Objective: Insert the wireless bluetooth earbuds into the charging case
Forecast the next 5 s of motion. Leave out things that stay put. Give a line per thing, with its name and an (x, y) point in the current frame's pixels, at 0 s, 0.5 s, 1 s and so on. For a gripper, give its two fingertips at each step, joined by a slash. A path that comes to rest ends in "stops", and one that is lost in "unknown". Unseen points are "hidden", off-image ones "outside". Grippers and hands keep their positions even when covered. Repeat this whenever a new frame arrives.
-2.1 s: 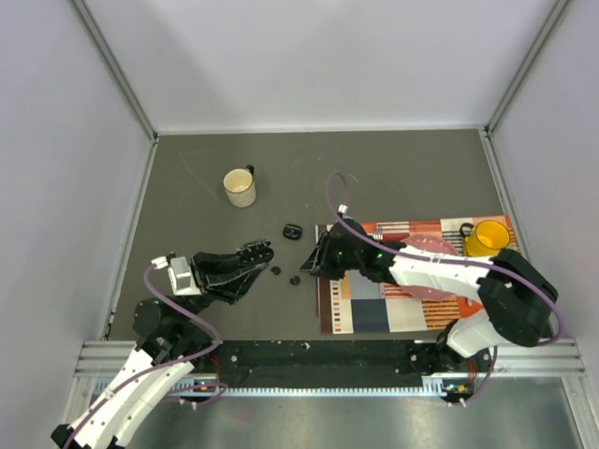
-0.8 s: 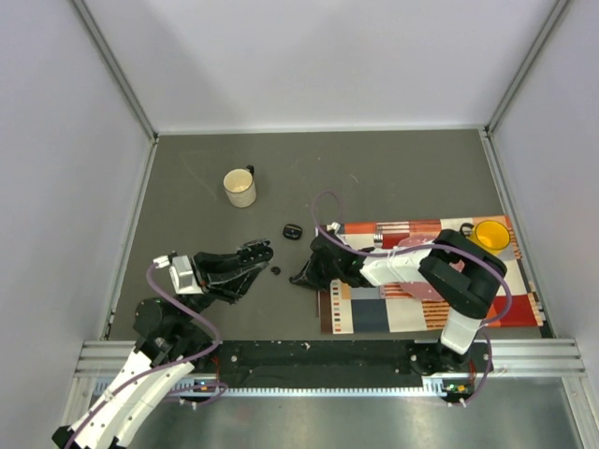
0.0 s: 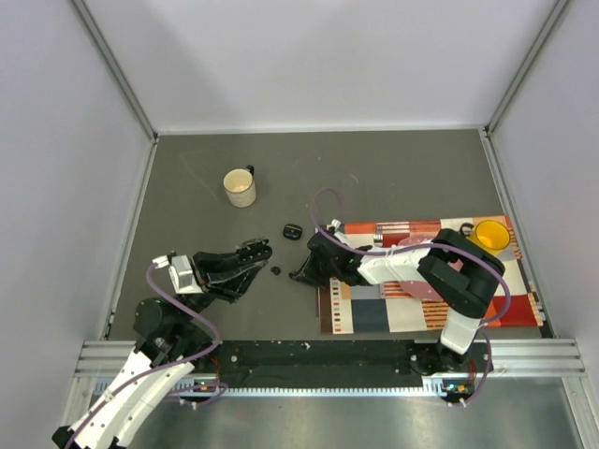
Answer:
black charging case: (255, 250) (255, 250) (255, 250) (255, 250) (255, 250) (255, 250) (255, 250) (255, 250) (259, 252) (271, 259) (280, 269)
first black earbud: (293, 276) (294, 273) (295, 272) (295, 272) (295, 272) (294, 272) (293, 272) (301, 253) (316, 233) (325, 244) (315, 269)
robot's left gripper: (260, 251)/(265, 258) (260, 250)/(265, 258) (260, 251)/(264, 259) (260, 251)/(264, 259) (260, 251)/(265, 259) (260, 251)/(265, 259) (260, 252)/(264, 259) (259, 251)/(264, 259) (261, 251)/(265, 259) (276, 260)/(279, 269) (284, 270)/(286, 279)
robot's right gripper: (296, 276)/(298, 278) (297, 274)/(298, 274) (300, 268)/(301, 268) (296, 268)/(301, 270) (297, 269)/(302, 271) (296, 270)/(300, 272) (295, 270)/(296, 270) (300, 264)/(300, 264) (330, 225)/(330, 225) (330, 244)/(330, 244) (318, 267)/(318, 267)

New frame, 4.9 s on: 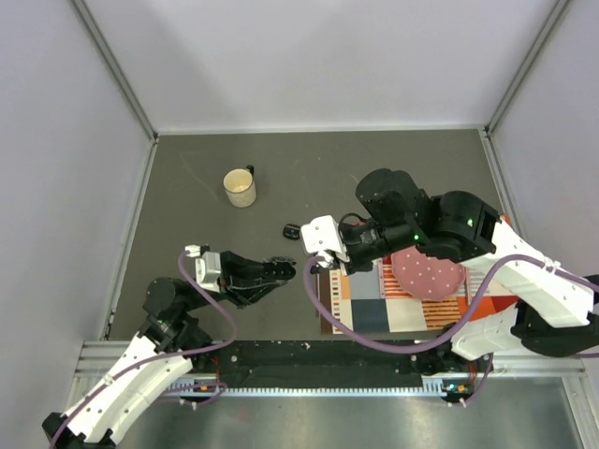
black charging case: (280, 268) (282, 270) (281, 268) (279, 268) (278, 268) hidden (270, 259) (264, 252) (260, 246) stops
first black earbud: (315, 269) hidden hidden hidden hidden hidden hidden hidden (266, 248) (267, 247) hidden
robot's left gripper: (284, 269)/(286, 279) (287, 272)/(288, 281) (286, 268)/(287, 278) (285, 266)/(287, 276) (285, 266)/(287, 276) (285, 266)/(287, 275) (278, 256)/(281, 266) (267, 250)/(272, 258) (264, 244)/(269, 253) stops
robot's right gripper: (319, 267)/(319, 267) (308, 268)/(308, 268) (298, 262)/(298, 262) (293, 265)/(293, 265) (291, 266)/(291, 266) (289, 269)/(289, 267) (288, 268)/(285, 249) (295, 236)/(318, 198) (294, 226)/(310, 226) (271, 236)/(278, 242) (262, 242)/(268, 248)

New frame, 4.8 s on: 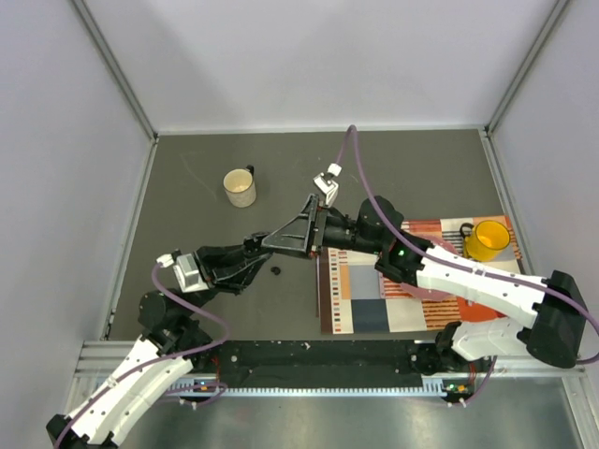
black charging case: (259, 244) (257, 242) (259, 242) (260, 242) (260, 244) (253, 243) (245, 243) stops
first black earbud: hidden hidden hidden hidden (267, 247) (260, 244) (251, 244) stops
robot's left gripper: (265, 242)/(270, 251) (264, 241)/(269, 250) (266, 242)/(271, 250) (267, 242)/(272, 251) (269, 244)/(274, 252) (260, 242)/(266, 250) (249, 242)/(255, 250) stops
robot's right gripper: (264, 240)/(270, 246) (261, 243)/(267, 246) (263, 246)/(268, 247) (264, 245)/(269, 245) (260, 244)/(272, 242) (280, 225)/(295, 223) (305, 233)/(317, 236) (286, 255)/(294, 256) (279, 263)/(286, 264) (275, 268)/(280, 268) (275, 269)/(277, 269)

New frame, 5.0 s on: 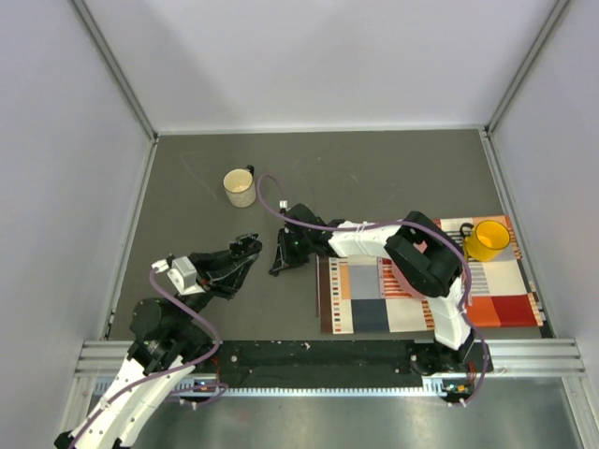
second black earbud: (273, 272) (272, 273) (275, 277) (277, 281) (277, 282) (277, 282) (276, 283) (277, 285) (282, 277) (304, 245) (325, 241)
robot's right gripper: (275, 270)/(277, 269) (274, 269)/(274, 269) (278, 274)/(278, 274) (277, 276)/(281, 275) (275, 277)/(280, 277) (276, 278)/(281, 278) (276, 281)/(279, 280) (277, 281)/(277, 280) (283, 276)/(284, 276) (302, 246)/(303, 246) (334, 235)/(334, 234)

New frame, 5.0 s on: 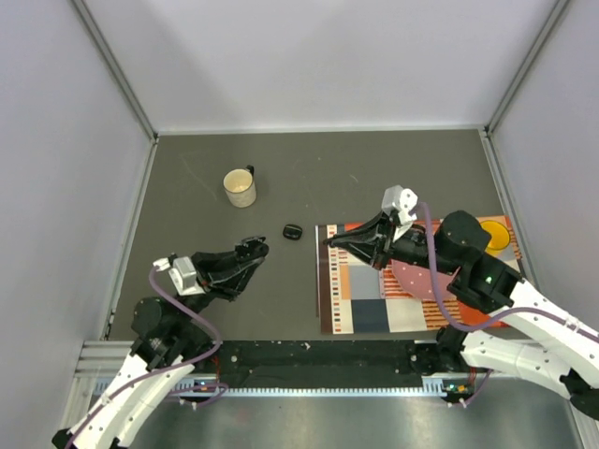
black charging case: (252, 248) (275, 259) (277, 262) (276, 263) (276, 264) (276, 265) (276, 265) (276, 264) (276, 264) (276, 262) (272, 259)
first black earbud: (259, 250) (282, 262) (284, 265) hidden hidden hidden (283, 268) hidden hidden hidden (278, 263)
second black earbud: (327, 241) (313, 261) (290, 256) (274, 263) (268, 265) (268, 264) (269, 261) (270, 265) (269, 265) stops
robot's left gripper: (257, 248)/(262, 256) (281, 260)/(283, 269) (282, 263)/(284, 272) (282, 264)/(284, 273) (283, 265)/(285, 274) (283, 264)/(285, 273) (282, 263)/(284, 272) (281, 263)/(284, 272) (282, 263)/(284, 273) (282, 263)/(284, 272) (278, 260)/(281, 269)
robot's right gripper: (333, 237)/(333, 236) (318, 255)/(318, 254) (293, 253)/(293, 252) (277, 260)/(277, 259) (270, 264)/(270, 263) (267, 260)/(267, 259) (270, 253)/(271, 252) (273, 259)/(273, 258) (270, 262)/(271, 261) (272, 263)/(273, 257) (277, 261)/(278, 250)

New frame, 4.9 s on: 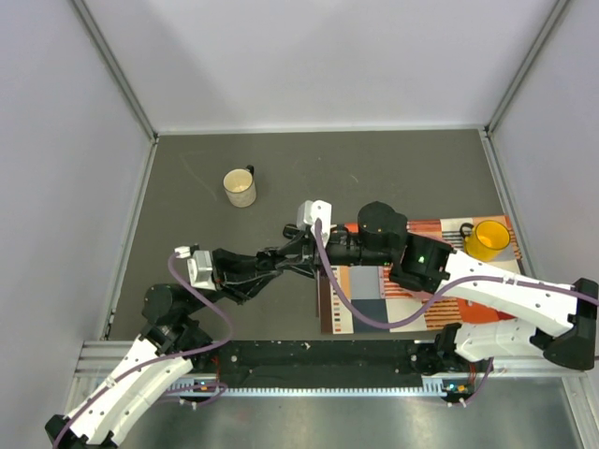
black charging case: (271, 259) (273, 260) (273, 260) (273, 263) (271, 255) (262, 247) (274, 250) (284, 253) (292, 256) stops
robot's left gripper: (278, 260)/(281, 269) (278, 260)/(281, 269) (279, 261)/(281, 270) (278, 260)/(281, 269) (276, 253)/(279, 260) (262, 246)/(267, 249) (276, 253)/(280, 254) (287, 253)/(292, 252) (296, 258)/(300, 256) (305, 259)/(308, 255) (299, 262)/(304, 256)
robot's right gripper: (276, 263)/(277, 252) (285, 235)/(291, 224) (273, 228)/(282, 220) (269, 245)/(275, 238) (288, 243)/(305, 234) (333, 224)/(353, 228) (327, 233)/(344, 235) (328, 240)/(345, 240) (330, 245)/(347, 245) stops

